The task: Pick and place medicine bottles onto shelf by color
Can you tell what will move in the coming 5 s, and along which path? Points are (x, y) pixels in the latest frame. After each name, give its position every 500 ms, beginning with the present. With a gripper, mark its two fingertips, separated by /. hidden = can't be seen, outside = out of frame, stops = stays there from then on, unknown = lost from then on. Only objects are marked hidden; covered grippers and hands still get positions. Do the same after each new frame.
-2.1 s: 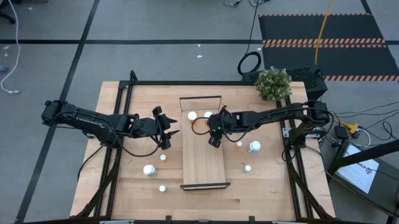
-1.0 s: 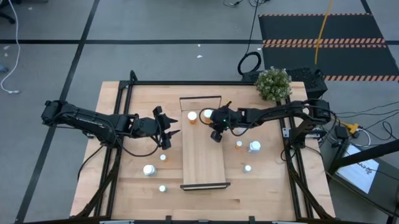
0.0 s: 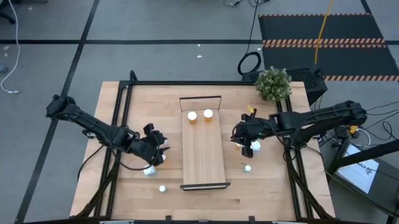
translucent purple bottle: (164, 142) (164, 142) (164, 142) (164, 142) (165, 142) (172, 139) (180, 134) (187, 132) (194, 131) stops
robot's left gripper: (167, 139)/(169, 147) (162, 138)/(165, 147) (162, 134)/(167, 144) (165, 137)/(167, 143) (166, 138)/(168, 143) (175, 135)/(176, 141) (184, 130)/(184, 137) (190, 127)/(189, 134) (197, 128)/(196, 135) stops

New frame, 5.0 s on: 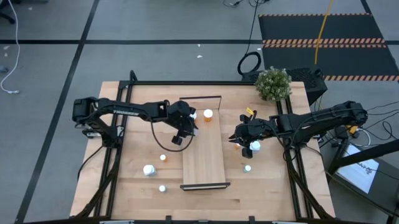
translucent purple bottle: hidden hidden hidden hidden hidden hidden hidden hidden (225, 125) (218, 133) (216, 138)
robot's left gripper: (197, 129)/(194, 135) (197, 128)/(194, 134) (197, 127)/(194, 134) (193, 124)/(191, 132) (183, 121)/(182, 129) (179, 117)/(180, 126) (180, 118)/(181, 126) (185, 119)/(185, 128) (188, 131)/(187, 140) (200, 130)/(199, 146) (211, 130)/(210, 146)
robot's right gripper: (229, 141)/(229, 139) (229, 141)/(229, 139) (229, 141)/(229, 139) (232, 137)/(232, 135) (237, 130)/(241, 125) (237, 129)/(242, 124) (236, 130)/(240, 126) (233, 129)/(236, 124) (222, 126)/(223, 120) (218, 134)/(218, 127) (218, 142)/(217, 135)

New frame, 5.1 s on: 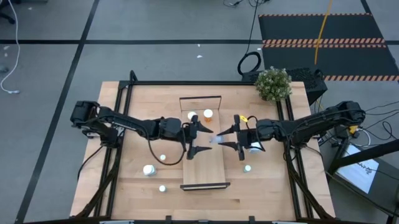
translucent purple bottle: (216, 139) (216, 139) (216, 138) (215, 135) (212, 128) (207, 122) (206, 121) (206, 120) (205, 119) (206, 120) (208, 122)
robot's left gripper: (213, 133)/(211, 148) (214, 134)/(213, 144) (214, 135)/(213, 143) (214, 131)/(214, 138) (208, 121)/(210, 129) (203, 118)/(206, 124) (202, 117)/(205, 124) (201, 116)/(204, 122) (201, 116)/(203, 123) (200, 118)/(205, 131) (190, 122)/(196, 137)
robot's right gripper: (218, 143)/(217, 135) (218, 143)/(217, 136) (218, 143)/(217, 136) (218, 142)/(217, 129) (217, 131)/(220, 119) (217, 129)/(219, 120) (213, 127)/(215, 118) (209, 124)/(212, 115) (210, 121)/(211, 117) (210, 123)/(211, 117) (213, 124)/(214, 118)

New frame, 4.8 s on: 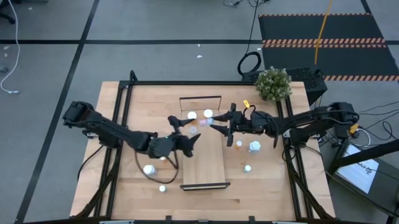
translucent purple bottle: (206, 122) (210, 123) (209, 125) (209, 128) stops
robot's left gripper: (195, 120)/(200, 134) (184, 119)/(189, 135) (183, 116)/(188, 132) (182, 117)/(187, 132) (183, 116)/(188, 132) (183, 116)/(188, 132) (183, 116)/(188, 132) (183, 116)/(188, 132) (183, 116)/(188, 131) (183, 116)/(188, 132) (180, 125)/(183, 141)
robot's right gripper: (211, 124)/(212, 118) (214, 125)/(215, 119) (210, 126)/(210, 120) (206, 132)/(206, 126) (209, 131)/(208, 126) (209, 129)/(209, 124) (210, 131)/(210, 125) (210, 130)/(210, 125) (209, 131)/(209, 123) (208, 132)/(208, 124) (213, 141)/(213, 132)

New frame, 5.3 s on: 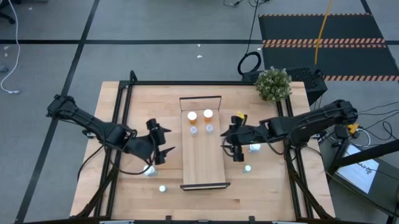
small orange bottle with white cap: hidden hidden (163, 159) (163, 159) (163, 159) hidden hidden (170, 154) (178, 148) hidden hidden
robot's left gripper: (172, 131)/(175, 146) (165, 148)/(168, 163) (160, 151)/(163, 165) (162, 151)/(166, 161) (164, 153)/(166, 161) (164, 154)/(166, 162) (165, 156)/(166, 161) (170, 153)/(170, 158) (181, 144)/(181, 150) (191, 143)/(191, 148) (194, 141)/(194, 146)
robot's right gripper: (221, 145)/(221, 136) (228, 143)/(228, 134) stops

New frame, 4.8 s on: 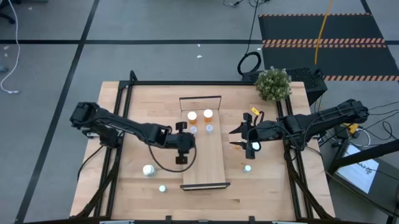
small orange bottle with white cap: (239, 145) (239, 145) (239, 145) (239, 145) (239, 145) (239, 145) (239, 145) (239, 145) (237, 144) (232, 142) (223, 139)
robot's left gripper: (193, 141)/(193, 146) (195, 140)/(195, 145) (195, 140)/(195, 146) (198, 138)/(198, 147) (194, 128)/(195, 138) stops
robot's right gripper: (230, 142)/(229, 133) (230, 142)/(229, 133) (230, 142)/(229, 133) (230, 142)/(229, 133) (231, 143)/(232, 136) (235, 147)/(237, 138) (238, 145)/(240, 136) (237, 146)/(238, 138) (236, 145)/(237, 140) (230, 144)/(231, 139) (222, 140)/(223, 135)

